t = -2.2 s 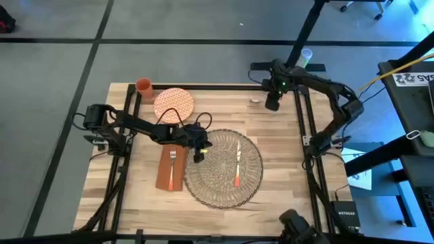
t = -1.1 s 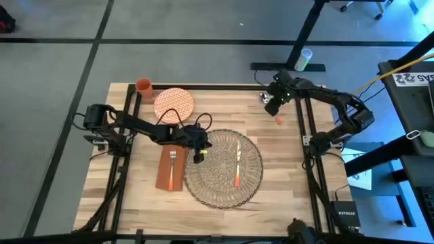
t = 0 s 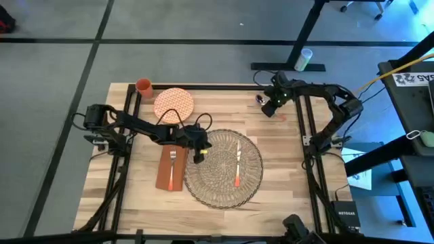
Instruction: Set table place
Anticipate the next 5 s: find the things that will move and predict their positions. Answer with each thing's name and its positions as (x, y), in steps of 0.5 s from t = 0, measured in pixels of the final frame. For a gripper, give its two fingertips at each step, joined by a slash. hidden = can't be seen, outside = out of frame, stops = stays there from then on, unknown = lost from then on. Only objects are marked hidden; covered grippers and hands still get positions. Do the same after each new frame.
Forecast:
spoon with orange handle: (271, 108) (271, 116) (270, 127) (266, 146) (251, 163) (249, 163) (252, 161) (250, 161) (248, 161) (249, 160) (250, 158)
left gripper: (205, 152)/(203, 149) (205, 152)/(203, 150) (205, 152)/(203, 150) (205, 152)/(203, 150) (205, 154)/(203, 150) (205, 157)/(202, 153) (204, 161)/(202, 157) stops
right gripper: (269, 109)/(272, 106) (269, 116)/(272, 113) (268, 127)/(271, 125) (264, 145)/(267, 144) (249, 161)/(252, 160) (247, 161)/(250, 160) (250, 159)/(253, 158) (248, 160)/(251, 158) (245, 160)/(249, 159) (247, 158)/(250, 157) (248, 157)/(252, 155)

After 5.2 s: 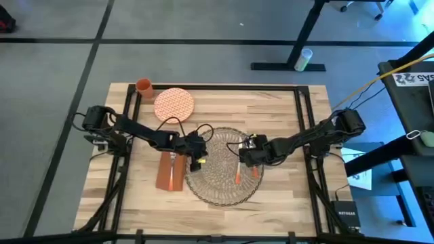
left gripper: (205, 161)/(203, 157) (205, 161)/(203, 157) (204, 161)/(203, 157) (203, 163)/(201, 157) (203, 151)/(201, 141) (195, 134)/(191, 122) (195, 134)/(190, 122) (195, 134)/(189, 122) (195, 133)/(188, 121) (195, 139)/(187, 125) (192, 141)/(184, 125)
right gripper: (249, 156)/(252, 155) (249, 156)/(253, 155) (248, 159)/(253, 153) (245, 159)/(248, 144) (237, 146)/(233, 129) (238, 131)/(235, 114) (239, 128)/(236, 112) stops

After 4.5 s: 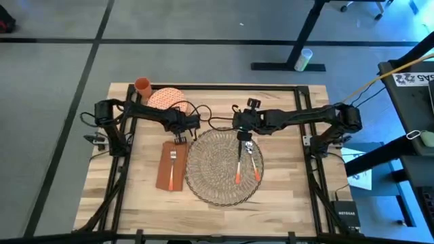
orange patterned plate: (167, 104) (167, 104) (166, 104) (166, 104) (165, 104) (165, 104) (167, 105) (175, 112) (183, 119) (191, 126) (198, 134)
left gripper: (195, 139)/(187, 125) (192, 141)/(184, 125) (192, 138)/(183, 124) (191, 138)/(182, 123) (190, 136)/(182, 122) (189, 133)/(182, 122) (188, 132)/(183, 124) (189, 137)/(185, 130) (190, 142)/(187, 135) (193, 148)/(191, 141) (198, 155)/(195, 149)
right gripper: (239, 127)/(237, 110) (239, 127)/(237, 110) (239, 127)/(237, 110) (239, 127)/(237, 110) (239, 127)/(237, 110) (239, 127)/(237, 110) (241, 126)/(239, 110) (248, 122)/(248, 106) (256, 119)/(258, 102) (259, 117)/(262, 100) (259, 117)/(262, 101)

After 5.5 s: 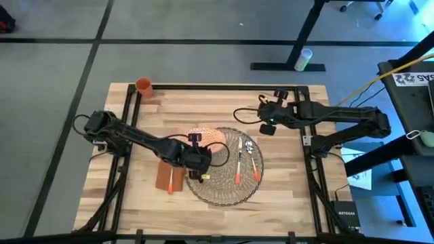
orange patterned plate: (205, 142) (211, 152) (216, 153) (216, 153) (216, 153) (216, 155) (216, 155) (215, 156) (214, 159) stops
left gripper: (202, 162)/(200, 156) (205, 172)/(203, 166) (211, 175)/(209, 169) (212, 175)/(210, 168) (212, 175)/(210, 168) (210, 176)/(207, 168) (208, 177)/(206, 169) (210, 180)/(207, 170) (213, 180)/(209, 169) (209, 185)/(205, 173) (195, 194)/(193, 180)
right gripper: (260, 117)/(262, 101) (260, 117)/(262, 101) (260, 117)/(262, 101) (260, 117)/(262, 101) (260, 117)/(262, 101) (260, 118)/(262, 102) (260, 118)/(262, 102) (259, 119)/(262, 102) (259, 119)/(262, 103) (260, 127)/(261, 111) (259, 155)/(257, 139)

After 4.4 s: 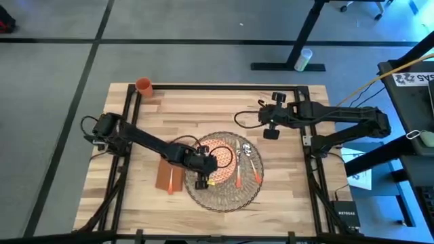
left gripper: (213, 183)/(208, 171) (195, 195)/(193, 180) (195, 194)/(193, 180) (197, 193)/(195, 180) (198, 192)/(195, 181) (198, 192)/(196, 181) stops
right gripper: (260, 121)/(262, 105) (260, 151)/(258, 136) (258, 170)/(256, 155) (254, 174)/(250, 160) (255, 177)/(251, 163) (255, 179)/(251, 167) (256, 182)/(252, 170) (255, 181)/(250, 170) (253, 181)/(249, 170) stops

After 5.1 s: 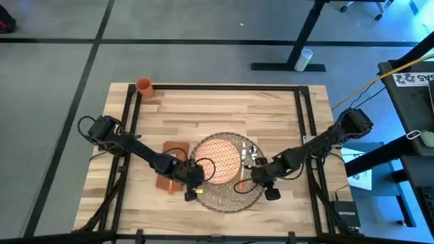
left gripper: (201, 191)/(199, 183) (201, 191)/(199, 183) (202, 190)/(199, 182) (202, 187)/(199, 179) (194, 185)/(192, 174) (190, 181)/(188, 170) (191, 176)/(188, 166) (192, 171)/(188, 162) (187, 161)/(184, 153) (178, 145)/(175, 138) (172, 117)/(165, 110)

